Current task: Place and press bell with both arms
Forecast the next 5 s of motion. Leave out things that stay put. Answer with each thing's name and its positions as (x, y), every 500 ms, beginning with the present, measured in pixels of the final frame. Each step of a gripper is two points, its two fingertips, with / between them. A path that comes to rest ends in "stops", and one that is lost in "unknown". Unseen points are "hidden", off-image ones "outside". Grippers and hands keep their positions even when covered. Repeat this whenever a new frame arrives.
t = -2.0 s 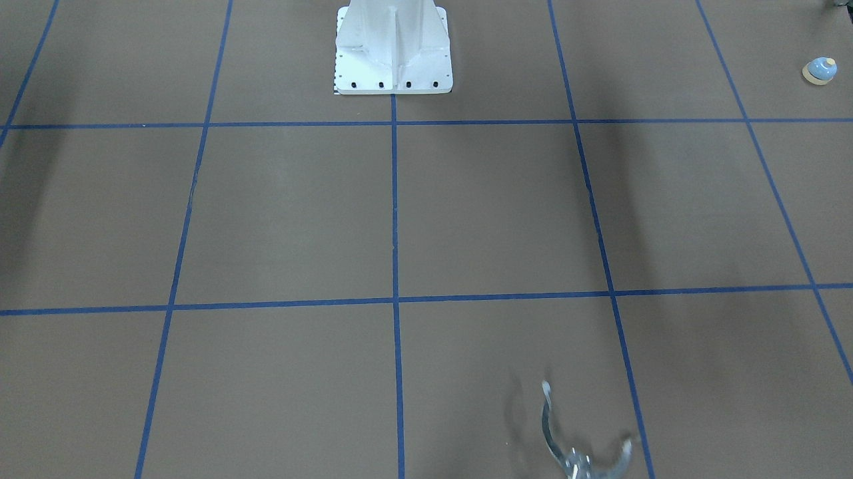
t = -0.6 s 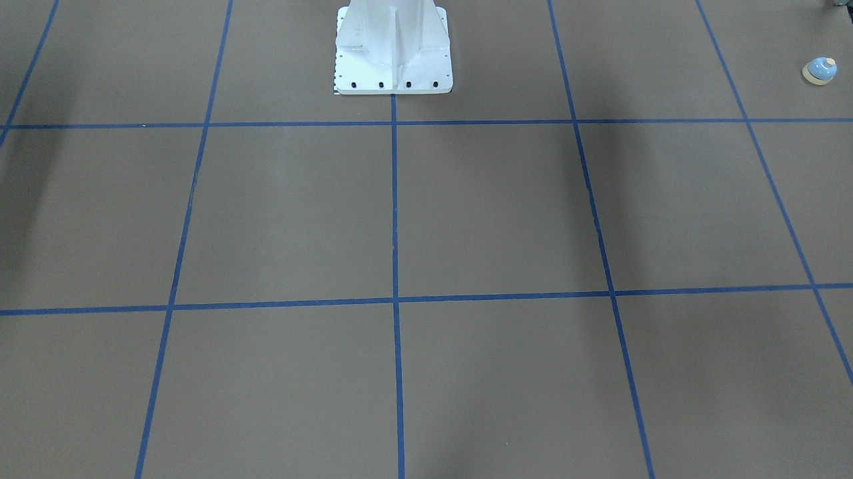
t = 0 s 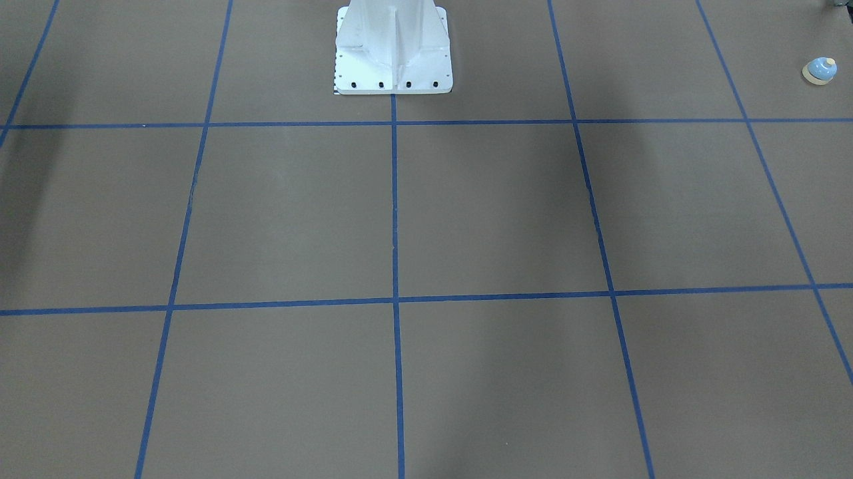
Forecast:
robot's left gripper: outside outside outside outside outside outside outside outside outside (845, 36)/outside (810, 45)/(821, 78)

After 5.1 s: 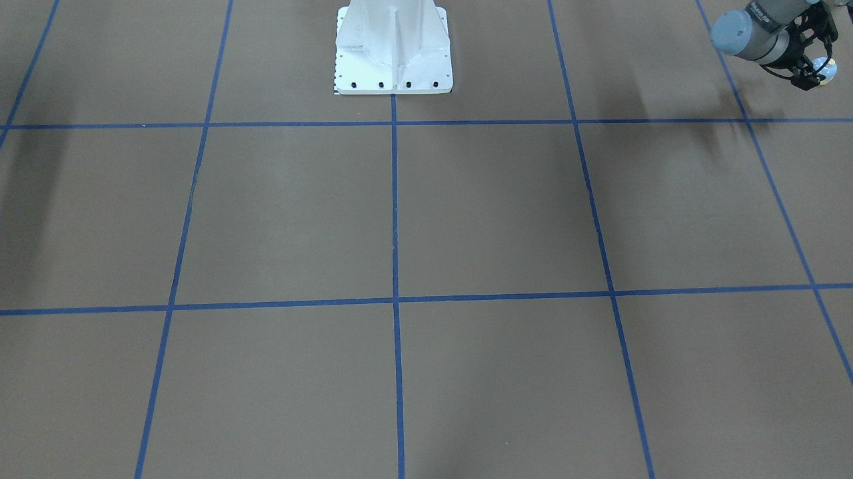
small blue bell: (820, 71) (820, 71) (820, 71) (820, 71) (820, 71) (820, 69) (820, 68) (821, 67) (825, 61) (828, 49) (831, 31)
robot's left gripper: (806, 47)/(817, 80) (811, 53)/(822, 85) (813, 55)/(825, 86) (813, 56)/(827, 87) (815, 60)/(829, 89) (813, 61)/(826, 90) (812, 57)/(826, 86) (813, 57)/(825, 79) (815, 55)/(826, 75) (825, 47)/(837, 68) (824, 29)/(835, 51)

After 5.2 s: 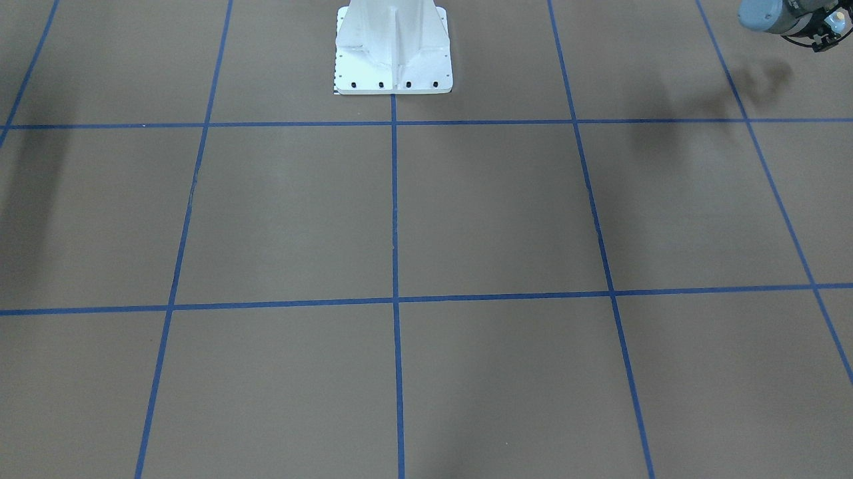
small blue bell: (833, 23) (815, 8) (791, 1) (761, 1) (732, 0) (706, 1) (672, 13) (631, 33) (595, 53) (567, 76) (538, 107)
robot's left gripper: (822, 14)/(831, 38) outside/(810, 19) outside/(791, 9) outside/(765, 11) outside/(726, 13) outside/(704, 9) (661, 3)/(666, 28) (614, 28)/(619, 53) (583, 44)/(586, 70) (556, 62)/(557, 89) (545, 90)/(534, 116)

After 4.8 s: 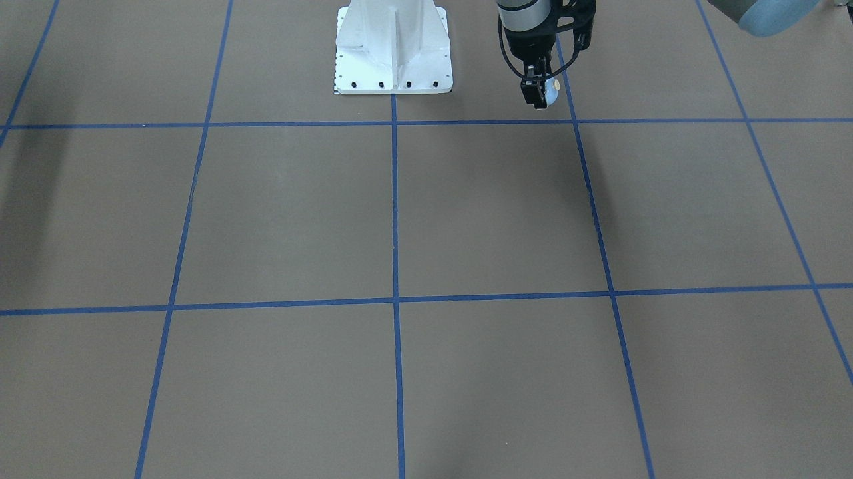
small blue bell: (549, 90) (520, 133) (490, 176) (454, 204) (418, 233) (393, 241) (373, 243) (369, 243) stops
robot's left gripper: (546, 81)/(541, 108) (549, 108)/(530, 130) (506, 178)/(473, 186) (465, 218)/(430, 215) (434, 241)/(400, 233) (408, 257)/(376, 246) (387, 254)/(355, 242) (381, 252)/(350, 240) (380, 252)/(348, 240) (387, 250)/(342, 233) (383, 252)/(336, 234)

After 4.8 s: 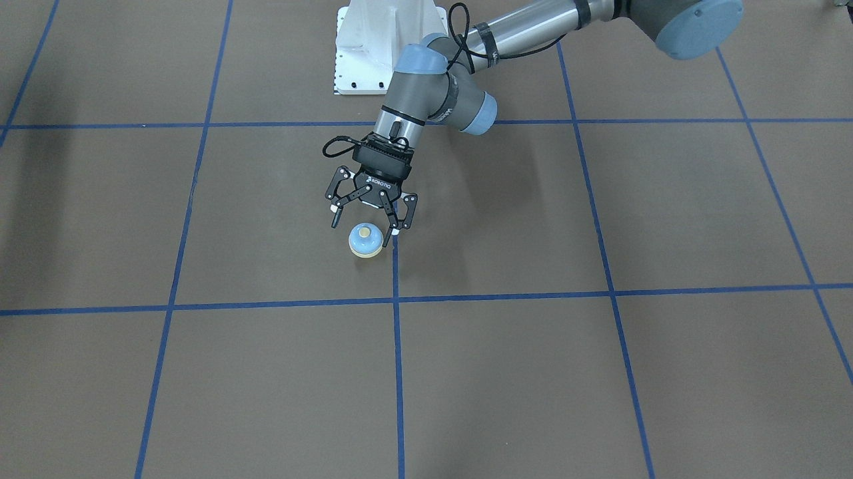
robot's left gripper: (381, 247)/(335, 230) (403, 269)/(354, 253) (495, 282)/(440, 269) (630, 285)/(572, 269) (788, 278)/(723, 257) outside/(798, 245) outside/(816, 239) stops
robot's right gripper: outside outside (2, 216)/outside (148, 221)/(91, 215) (254, 214)/(205, 207) (320, 208)/(289, 204) (353, 213)/(353, 213) (367, 228)/(367, 228) (365, 231)/(365, 231) (361, 236)/(361, 236) (361, 237)/(360, 237)

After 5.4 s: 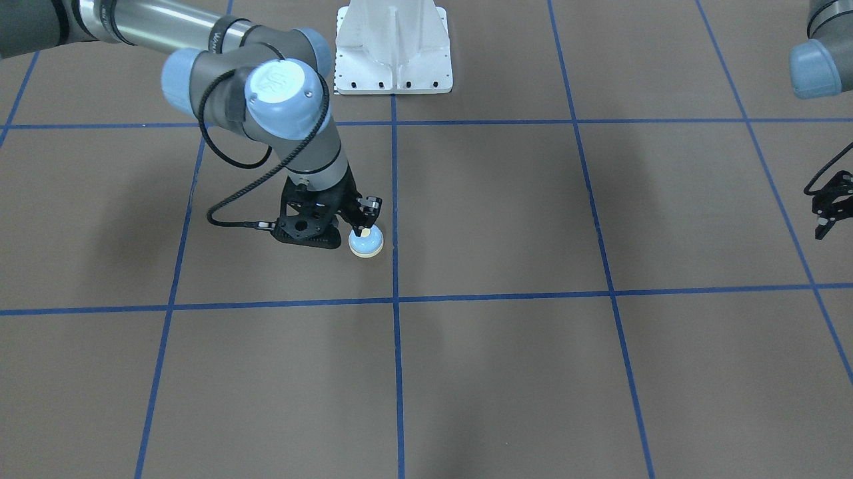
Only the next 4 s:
robot's left gripper: outside/(821, 236) outside/(846, 222) outside outside outside outside outside stops
robot's right gripper: (355, 231)/(334, 229) (251, 205)/(192, 204) (74, 190)/(3, 196) outside outside outside outside stops

